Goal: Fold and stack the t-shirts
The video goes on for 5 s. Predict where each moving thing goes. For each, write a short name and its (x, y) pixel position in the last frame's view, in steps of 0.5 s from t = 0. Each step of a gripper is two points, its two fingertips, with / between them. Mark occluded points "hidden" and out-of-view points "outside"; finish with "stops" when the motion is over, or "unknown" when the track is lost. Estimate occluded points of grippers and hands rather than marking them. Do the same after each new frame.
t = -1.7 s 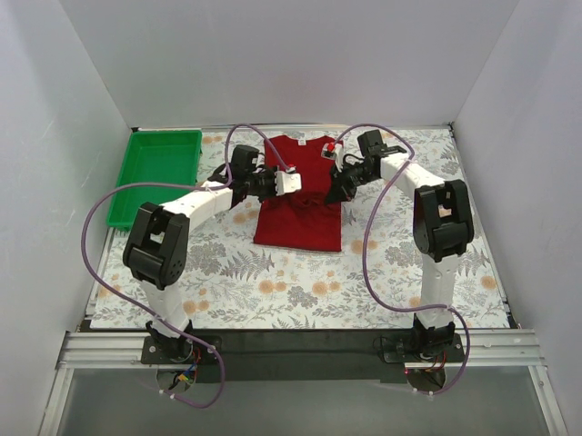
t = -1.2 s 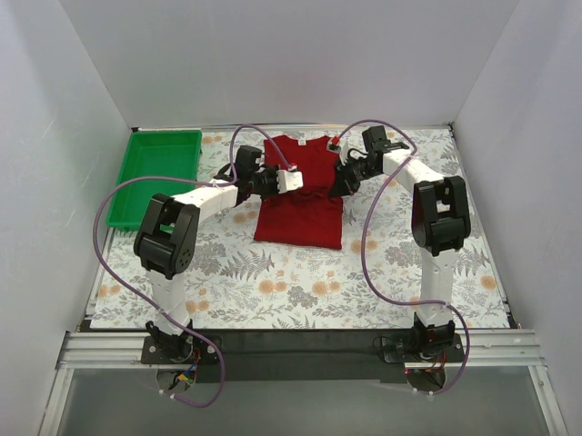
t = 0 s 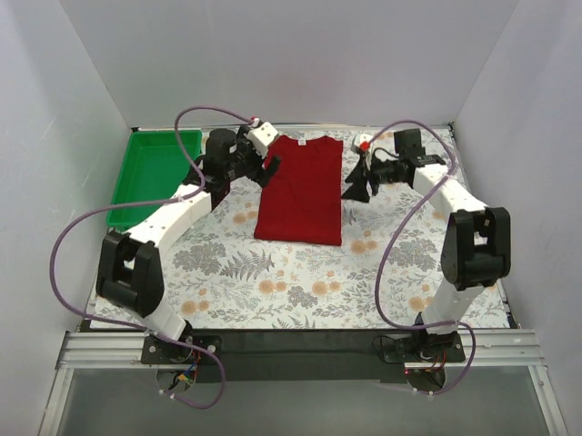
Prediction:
red t-shirt: (301, 190) (301, 190) (301, 190) (301, 190) (301, 190) (297, 213) (296, 224) (293, 206) (290, 187) (287, 178) (286, 177)
robot's left gripper: (261, 151)/(279, 169) (257, 229)/(268, 253) (264, 220)/(269, 243) (265, 225)/(267, 244) (267, 237)/(267, 240) (272, 260)/(272, 263) (273, 274)/(272, 278) (267, 211)/(268, 214) (258, 170)/(260, 173) (245, 162)/(247, 164) (241, 160)/(243, 162)
robot's right gripper: (340, 196)/(344, 182) (334, 251)/(331, 231) (335, 250)/(332, 229) (332, 249)/(331, 233) (331, 239)/(331, 237) (337, 253)/(337, 252) (338, 252)/(338, 251) (321, 192)/(322, 191) (311, 161)/(312, 160) (303, 147)/(304, 146) (300, 144)/(301, 144)

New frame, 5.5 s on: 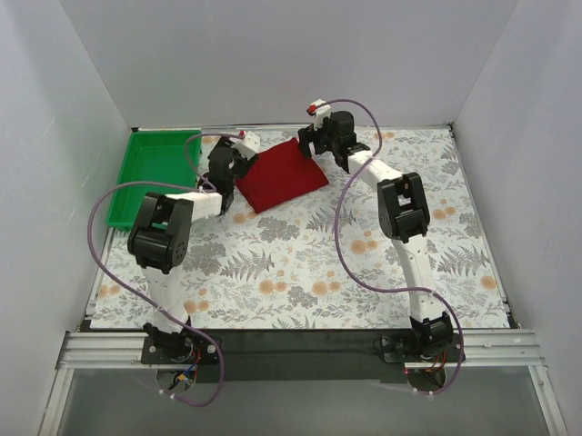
red t-shirt: (279, 175) (279, 175) (279, 175) (279, 175) (280, 177) (387, 182) (401, 184) stops
robot's left gripper: (223, 146)/(241, 156) (228, 166)/(251, 163) (241, 206)/(257, 194) (236, 208)/(252, 196) (223, 221)/(240, 210) (226, 236)/(242, 226) (230, 239)/(245, 231) (225, 230)/(242, 225) (220, 231)/(238, 227) (220, 233)/(239, 229) (209, 219)/(233, 217)
robot's right gripper: (300, 145)/(318, 135) (309, 159)/(324, 154) (309, 175)/(322, 173) (305, 176)/(315, 176) (315, 184)/(316, 184) (411, 195)/(412, 195) (430, 201)/(443, 201) (435, 184)/(452, 176) (382, 192)/(383, 191) (370, 204)/(371, 203) (405, 186)/(435, 168)

